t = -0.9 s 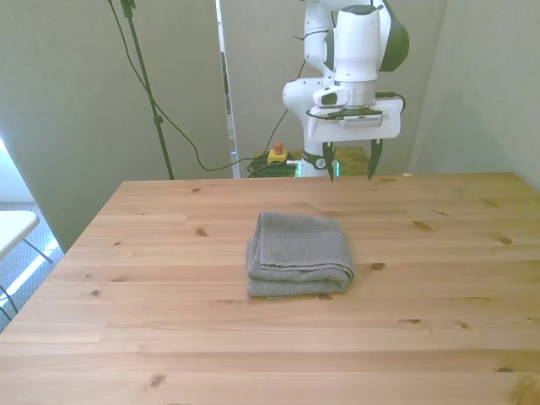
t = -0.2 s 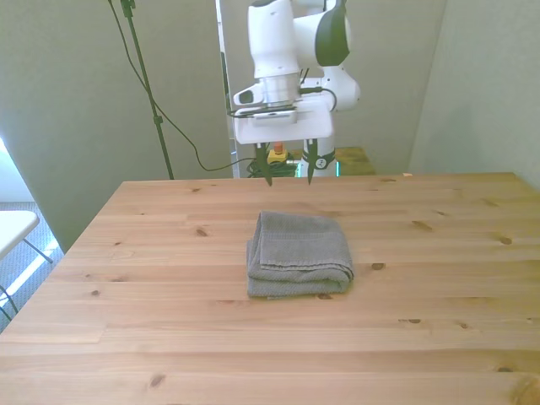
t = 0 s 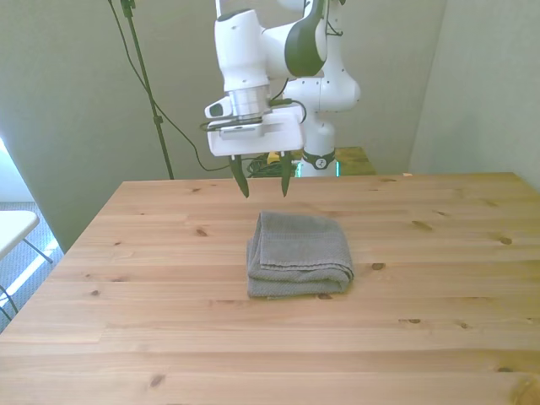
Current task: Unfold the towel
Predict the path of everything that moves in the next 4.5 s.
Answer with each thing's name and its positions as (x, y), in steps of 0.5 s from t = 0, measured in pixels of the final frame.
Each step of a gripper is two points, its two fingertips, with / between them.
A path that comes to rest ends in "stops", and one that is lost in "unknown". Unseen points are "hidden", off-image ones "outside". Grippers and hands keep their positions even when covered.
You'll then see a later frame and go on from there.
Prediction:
gray towel: (300, 255) (300, 255) (300, 255) (300, 255) (301, 254) (305, 248) (313, 248) (324, 246) (346, 243) (346, 252)
gripper: (246, 197)/(280, 195) (248, 221)/(282, 214) (257, 226)/(290, 217) (259, 226)/(288, 218) (272, 219)/(285, 215) (299, 194)/(300, 194) (346, 182)/(346, 182) (371, 181)/(371, 181) (393, 178)/(393, 178) (377, 191)/(389, 182)

